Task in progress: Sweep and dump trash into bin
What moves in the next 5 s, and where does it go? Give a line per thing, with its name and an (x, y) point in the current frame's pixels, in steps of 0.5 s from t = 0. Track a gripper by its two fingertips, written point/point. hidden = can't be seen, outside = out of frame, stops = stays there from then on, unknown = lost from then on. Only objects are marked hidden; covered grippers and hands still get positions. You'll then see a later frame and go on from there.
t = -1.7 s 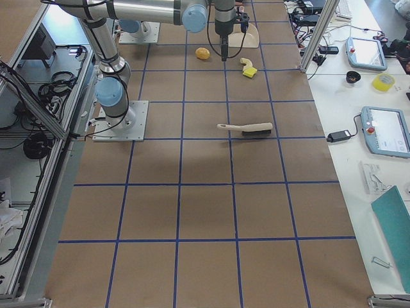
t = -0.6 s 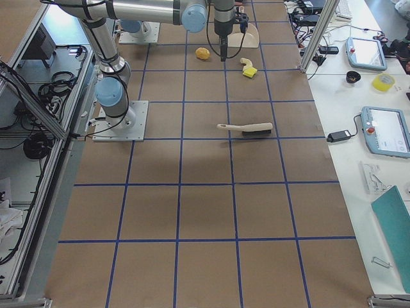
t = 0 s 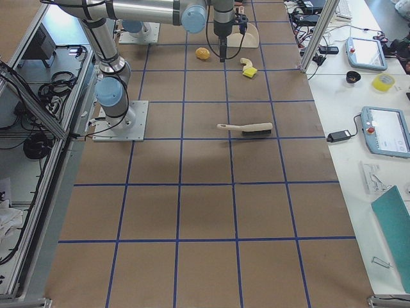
robot's left gripper: outside outside/(231, 1) outside/(233, 3) (223, 4)/(236, 8) (234, 2)/(247, 4) (238, 10)/(251, 11) (236, 13)/(248, 14) (238, 15)/(245, 15) (240, 15)/(245, 15) (242, 10)/(246, 9) (243, 11)/(248, 11)
robot's right gripper: (222, 49)/(222, 62) (222, 50)/(223, 63) (224, 56)/(225, 70) (223, 82)/(224, 97) (222, 97)/(225, 111) (223, 109)/(227, 124) (225, 120)/(229, 134) (224, 123)/(227, 137) (225, 126)/(227, 138) stops

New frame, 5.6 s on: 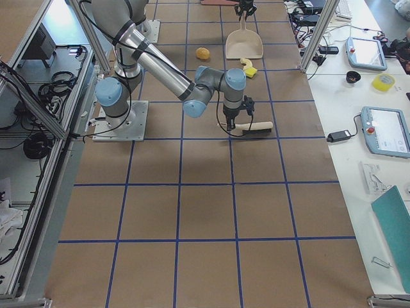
cream hand brush with black bristles: (249, 127) (252, 117) (255, 106) (256, 96) (255, 86) (250, 77) (246, 69) (242, 60) (241, 54) (249, 58) (248, 59)
beige dustpan: (244, 43) (244, 44) (244, 45) (243, 46) (243, 46) (243, 47) (243, 49) (243, 52) (243, 54) (243, 54) (241, 47)
yellow sponge piece: (250, 72) (250, 72) (250, 72) (250, 72) (250, 72) (250, 71) hidden hidden hidden (249, 54) (246, 49)
robot's left gripper: (240, 21)/(245, 21) (239, 23)/(244, 23) (239, 24)/(244, 24) (239, 24)/(244, 24) (239, 24)/(244, 25) (239, 25)/(244, 25) (240, 25)/(244, 26) (240, 29)/(244, 30) (241, 35)/(246, 35) stops
robot's right gripper: (228, 127)/(229, 131) (232, 124)/(233, 128) (236, 111)/(237, 115) (236, 93)/(237, 96) (237, 83)/(237, 86) (232, 75)/(231, 78) (225, 63)/(225, 67) (221, 53)/(221, 56) (222, 51)/(222, 54) (230, 53)/(230, 56) (234, 56)/(234, 60)

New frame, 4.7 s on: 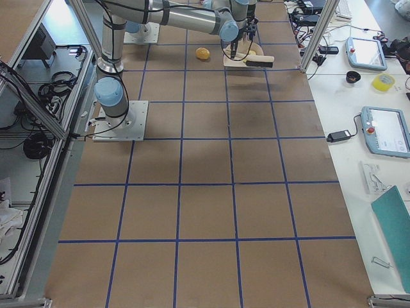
cream hand brush with black bristles: (253, 60) (244, 58) (235, 56) (223, 55) (212, 56) (206, 56) (203, 53) (204, 46) (205, 43) (207, 43) (210, 43)
beige dustpan: (243, 53) (240, 41) (236, 30) (230, 21) (220, 27) (212, 33) (208, 39) (208, 44) (212, 44) (218, 43) (223, 37)
orange potato-like lump: (202, 53) (202, 53) (202, 53) (202, 53) (202, 53) (202, 53) (203, 51) (204, 44) (208, 41) (214, 39) (217, 34)
yellow sponge piece: (249, 54) (245, 44) (241, 34) (235, 28) (226, 34) (218, 40) (214, 44) (213, 44) (217, 44) (221, 44) (225, 40)
pale curved food scrap: hidden hidden hidden (234, 23) (225, 28) (217, 33) (213, 37) hidden hidden hidden hidden
robot's left gripper: (242, 35)/(247, 35) (242, 28)/(247, 29) (236, 10)/(241, 10) (224, 4)/(229, 5) (215, 12)/(220, 12) (204, 13)/(209, 13) (202, 21)/(207, 21) (203, 23)/(208, 23) (210, 25)/(215, 25) (216, 22)/(221, 22) (217, 24)/(222, 24)
robot's right gripper: (233, 55)/(233, 59) (233, 56)/(233, 59) (222, 48)/(222, 52) (202, 49)/(202, 52) (189, 52)/(188, 54) (186, 52)/(186, 54) (186, 47)/(185, 50) (186, 40)/(185, 43) (188, 39)/(187, 42) (188, 38)/(187, 41) (185, 36)/(185, 38)

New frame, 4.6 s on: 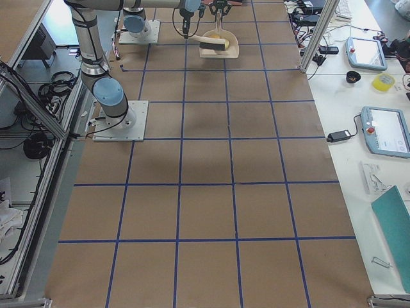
cream hand brush with black bristles: (208, 42) (211, 43) (214, 44) (225, 55) (242, 75) (246, 90) (251, 104) (252, 115) (253, 124) (252, 125) (251, 127)
beige dustpan: (219, 42) (223, 36) (227, 29) (231, 19) (234, 6) hidden hidden hidden hidden hidden hidden
orange potato-like lump: (215, 38) (217, 33) (220, 28) (221, 26) hidden hidden hidden hidden hidden hidden hidden
yellow sponge piece: (222, 44) (225, 39) (228, 34) (230, 31) hidden hidden hidden hidden hidden hidden hidden
robot's left gripper: (216, 22)/(221, 23) (217, 24)/(222, 24) (221, 17)/(226, 17) (224, 1)/(229, 1) outside outside outside outside outside outside outside
robot's right gripper: (187, 37)/(186, 40) (185, 36)/(185, 38) (189, 39)/(189, 41) (204, 49)/(204, 51) (221, 71)/(221, 74) (228, 84)/(228, 88) (227, 102)/(228, 106) (231, 115)/(231, 119) (230, 120)/(230, 124) (229, 122)/(229, 126) (230, 125)/(230, 128)

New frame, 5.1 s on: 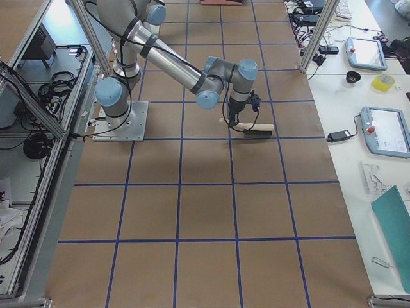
beige dustpan: hidden hidden hidden hidden hidden hidden hidden (258, 14) (251, 22) (246, 28) (242, 32)
robot's left gripper: outside outside outside outside outside outside outside outside (247, 4)/(251, 4) (244, 8)/(248, 8) (240, 13)/(245, 14)
robot's right gripper: (230, 125)/(230, 129) (230, 125)/(230, 129) (229, 125)/(229, 129) (229, 124)/(230, 130) (229, 122)/(230, 131) (233, 120)/(234, 130) (239, 110)/(239, 123) (233, 94)/(234, 108) (227, 72)/(227, 86) (220, 61)/(219, 76) (220, 59)/(218, 73)

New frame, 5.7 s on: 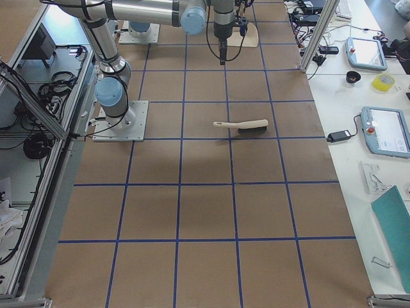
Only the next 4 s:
robot's left gripper: (239, 13)/(244, 14) (239, 12)/(245, 13) (240, 8)/(248, 9) outside outside outside outside outside/(238, 1) outside/(227, 2)

